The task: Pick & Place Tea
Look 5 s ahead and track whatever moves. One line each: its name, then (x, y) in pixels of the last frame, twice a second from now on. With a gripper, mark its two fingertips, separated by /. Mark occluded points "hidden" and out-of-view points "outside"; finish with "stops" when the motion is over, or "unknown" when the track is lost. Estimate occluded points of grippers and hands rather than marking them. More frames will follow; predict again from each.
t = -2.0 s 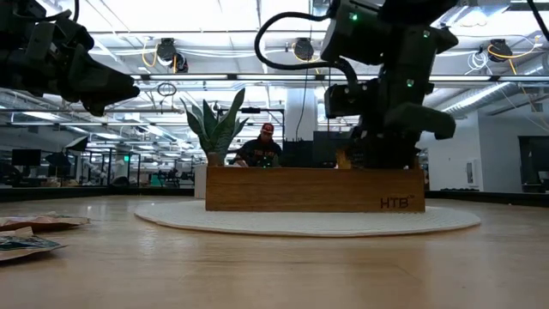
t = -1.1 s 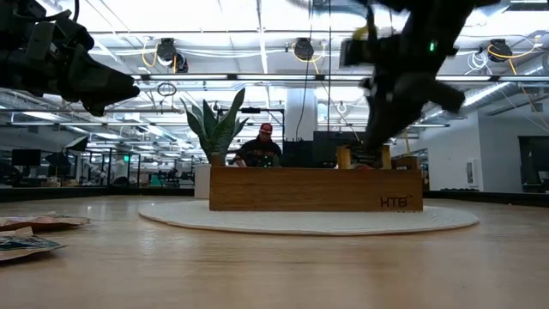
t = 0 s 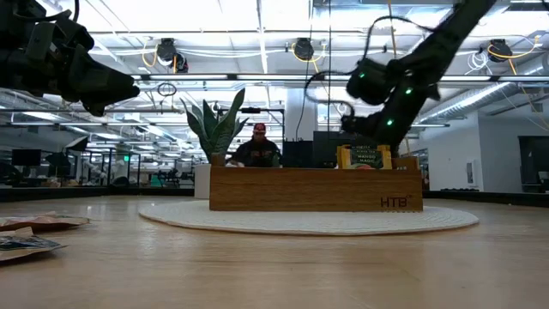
yellow tea packet: hidden hidden hidden hidden hidden hidden (365, 112) (369, 138) (368, 156) (370, 161) (373, 165)
robot's right gripper: (349, 184)/(356, 180) (379, 198)/(388, 191) (380, 169)/(389, 165) (378, 189)/(387, 184) (386, 201)/(392, 196) (397, 192)/(397, 191) (368, 115)/(368, 115) (364, 137)/(364, 137) (364, 141)/(362, 134) (351, 116)/(348, 111) (380, 163)/(380, 163)

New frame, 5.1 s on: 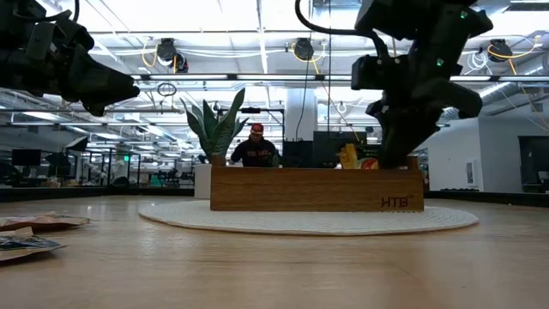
robot's right gripper: (380, 165)/(380, 165) (383, 169)/(383, 169) (376, 182)/(376, 182) (381, 143)/(381, 143) outside outside outside outside/(528, 103) outside outside outside

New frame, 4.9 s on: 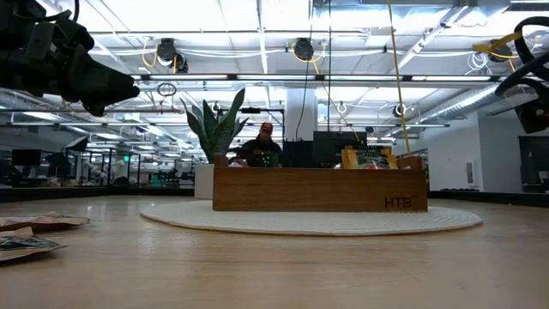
red tea packet: hidden hidden (485, 138) (328, 74) (305, 148) (306, 162) (307, 169) (307, 170) (307, 171) (307, 172) (302, 174)
robot's right gripper: outside outside (477, 95)/(477, 95) (322, 92)/(322, 92) (305, 146)/(306, 146) (306, 149)/(307, 145) (302, 130)/(306, 124) (312, 121)/(312, 121) (304, 151)/(304, 151) (318, 184)/(318, 184) (304, 194)/(304, 194)

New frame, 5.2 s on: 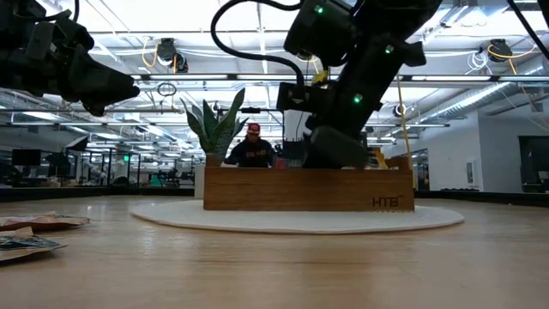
red tea packet: hidden hidden hidden hidden hidden hidden hidden (470, 39) (299, 105) (295, 130) (299, 147)
robot's right gripper: (297, 183)/(297, 183) (293, 164)/(293, 164) (312, 81)/(312, 81) outside outside outside outside (413, 44)/(413, 43) (312, 127)/(312, 127) (300, 139)/(300, 137) (296, 144)/(296, 141)

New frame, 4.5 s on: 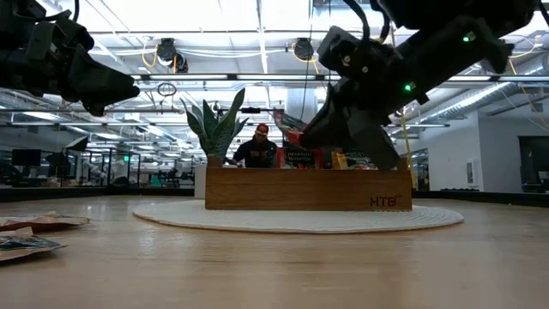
wooden tea box: (309, 189) (309, 189) (309, 189) (303, 188) (298, 188) (308, 188) (318, 188) (328, 188) stops
round white placemat: (298, 216) (298, 216) (298, 216) (292, 216) (287, 215) (298, 215) (310, 215) (323, 215) stops
yellow tea packet: (359, 172) (359, 172) (359, 172) (354, 172) (349, 172) (357, 172) (365, 172) (373, 172) stops
yellow tea packet: (362, 173) (362, 173) (362, 173) (357, 173) (353, 173) (360, 174) (368, 174) (377, 174) stops
red tea packet: (299, 169) (300, 171) (300, 173) (296, 174) (294, 175) (301, 175) (310, 173) (319, 172) stops
red tea packet: (295, 130) (299, 147) (302, 165) (299, 169) (296, 170) (304, 170) (312, 170) (320, 171) stops
robot's right gripper: (300, 139)/(300, 137) (296, 144)/(296, 141) (291, 131)/(292, 124) (292, 124)/(292, 124) (290, 171)/(290, 171) (282, 143)/(282, 143) (305, 177)/(305, 177) (313, 189)/(313, 189) (311, 172)/(311, 172) (308, 161)/(308, 161) (334, 95)/(334, 95)

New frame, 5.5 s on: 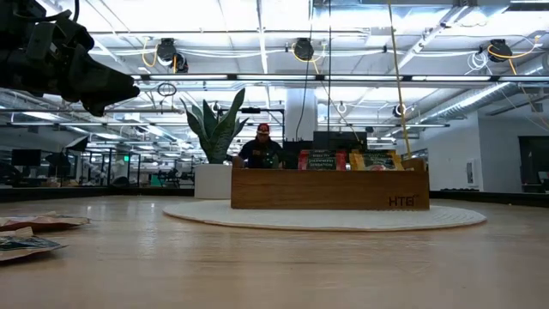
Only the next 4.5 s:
robot's right gripper: outside outside outside outside outside (540, 195)/(540, 195) (471, 151)/(468, 149) outside outside outside

